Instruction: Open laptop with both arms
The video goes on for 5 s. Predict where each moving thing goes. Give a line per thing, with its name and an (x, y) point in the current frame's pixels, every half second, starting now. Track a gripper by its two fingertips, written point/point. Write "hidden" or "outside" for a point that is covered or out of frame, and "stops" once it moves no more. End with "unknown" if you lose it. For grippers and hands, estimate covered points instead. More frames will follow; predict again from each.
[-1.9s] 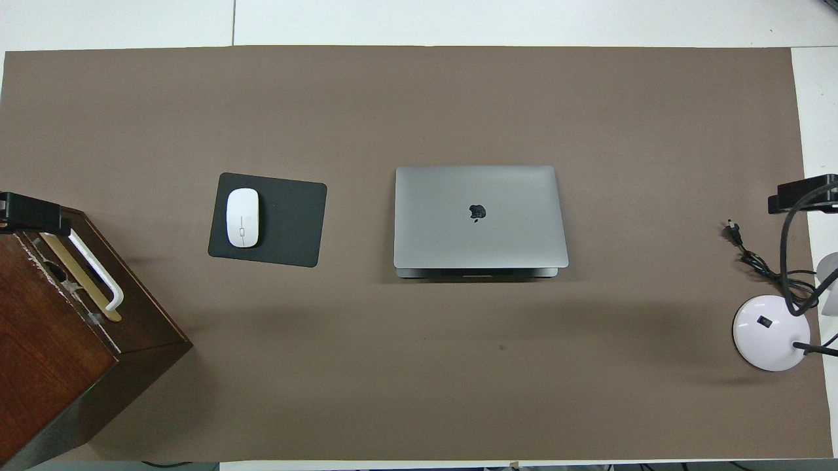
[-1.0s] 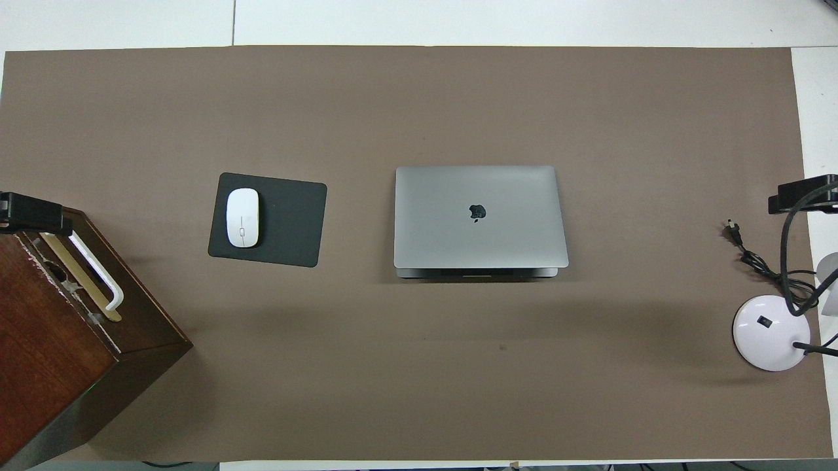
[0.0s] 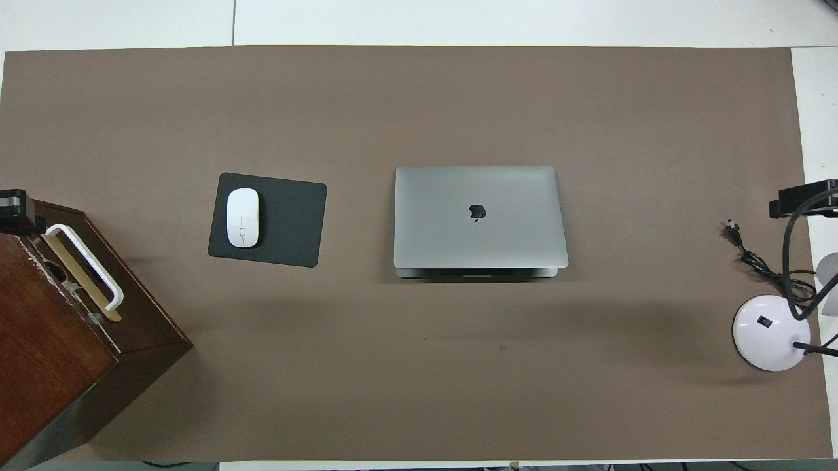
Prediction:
robot's left gripper: (40, 224)/(24, 227) (22, 197)/(21, 197) (25, 162)/(24, 162) (85, 170)/(84, 170) (170, 205)/(170, 205) (230, 247)/(230, 246) (281, 276)/(280, 275) (327, 291)/(327, 291) (368, 291)/(367, 291) (389, 298)/(388, 298) (402, 301)/(402, 301)
robot's right gripper: outside/(776, 209) outside/(773, 210) outside/(785, 208) outside/(782, 208) (826, 207)/(760, 208) (715, 206)/(663, 196) (576, 229)/(542, 211) (518, 240)/(494, 213) (471, 262)/(456, 222) (469, 271)/(463, 230) (479, 289)/(474, 248)

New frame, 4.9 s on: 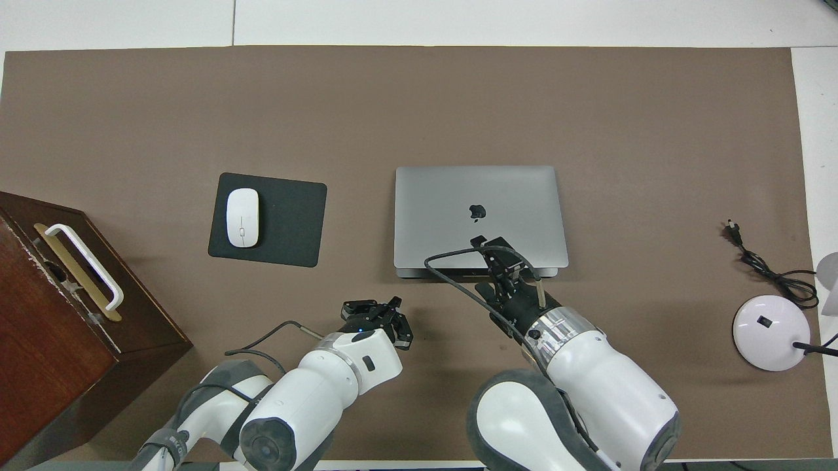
robot's left gripper: (399, 300)/(398, 300) (407, 299)/(407, 299) (412, 297)/(411, 297) (415, 287)/(414, 287) (412, 276)/(412, 276) (411, 263)/(411, 263) (409, 259)/(409, 259) stops
robot's right gripper: (479, 283)/(475, 242) (475, 298)/(469, 258) (478, 298)/(470, 259) (489, 288)/(481, 249) (491, 276)/(483, 238) (492, 270)/(484, 231) (490, 265)/(482, 226) (491, 259)/(483, 220) (487, 254)/(479, 214) (482, 245)/(475, 205) (478, 235)/(470, 195)

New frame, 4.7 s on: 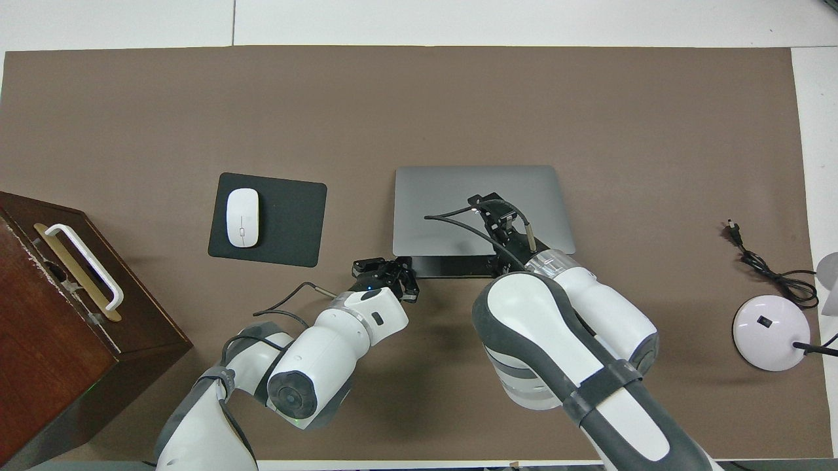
robot's right gripper: (479, 241)/(472, 200) (479, 230)/(469, 190) (473, 231)/(461, 192) (458, 238)/(441, 201) (457, 239)/(434, 203) (467, 232)/(438, 198) (476, 220)/(444, 185) (481, 207)/(446, 175) (483, 190)/(447, 158) (490, 165)/(453, 133) (501, 153)/(460, 125)

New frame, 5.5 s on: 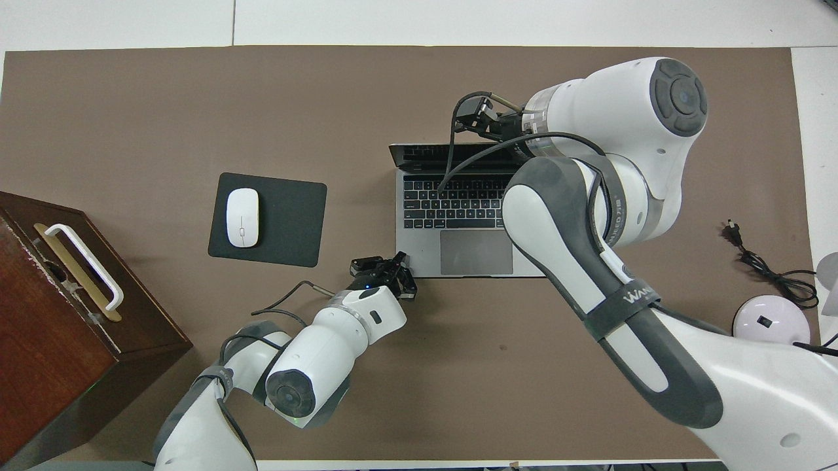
robot's left gripper: (403, 254)/(403, 254) (403, 254)/(403, 254) (403, 254)/(403, 254) (403, 254)/(402, 254) (403, 254)/(402, 254) (403, 254)/(402, 254) (403, 254)/(402, 254) (400, 252)/(399, 252) (397, 247)/(396, 247) (397, 239)/(397, 239) (390, 236)/(390, 236)
robot's right gripper: (501, 154)/(459, 126) (502, 148)/(459, 121) (507, 148)/(463, 122) (512, 146)/(467, 120) (516, 144)/(470, 118) (519, 142)/(472, 116) (524, 148)/(475, 124) (536, 150)/(486, 127) (547, 156)/(494, 138) (609, 158)/(549, 147) (676, 160)/(610, 159)

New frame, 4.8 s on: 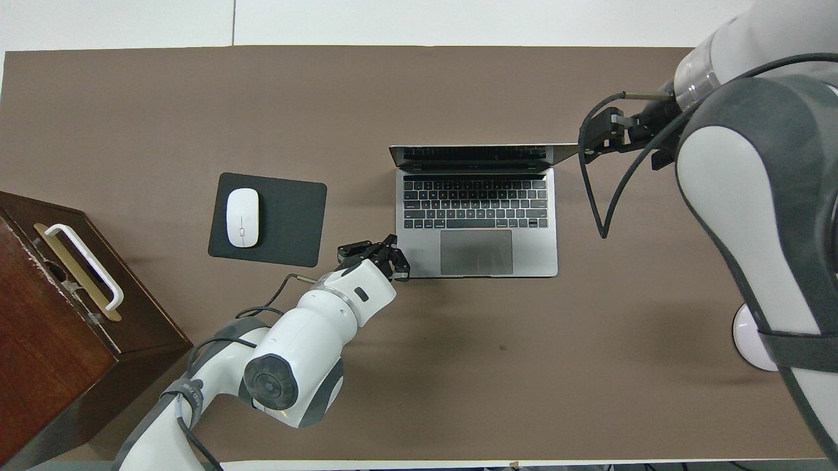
robot's left gripper: (394, 237)/(394, 237) (385, 234)/(384, 234) (364, 222)/(363, 221) (308, 225)/(308, 224) (221, 227)/(220, 227) (127, 228)/(127, 228) (60, 222)/(42, 219) (34, 200)/outside (51, 181)/outside (70, 177)/(9, 175) (49, 169)/outside
robot's right gripper: (651, 161)/(587, 155) (741, 156)/(671, 163) (822, 182)/(750, 190) (825, 222)/(753, 220) stops

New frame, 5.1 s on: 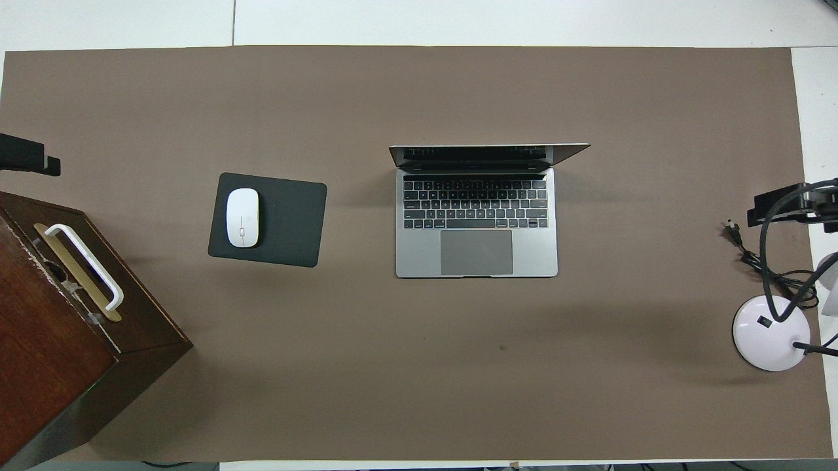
robot's left gripper: (52, 166)/outside (66, 161)/outside (65, 161)/outside (62, 163)/outside (57, 164)/outside (63, 166)/outside (63, 166)/outside (62, 172)/outside (52, 185)/outside stops
robot's right gripper: (826, 223)/(754, 218) (828, 223)/(756, 218) (828, 223)/(757, 218) (801, 220)/(729, 219) (775, 218)/(704, 221) (764, 218)/(692, 224) (786, 217)/(714, 220) (813, 218)/(740, 218) (830, 220)/(756, 217) stops

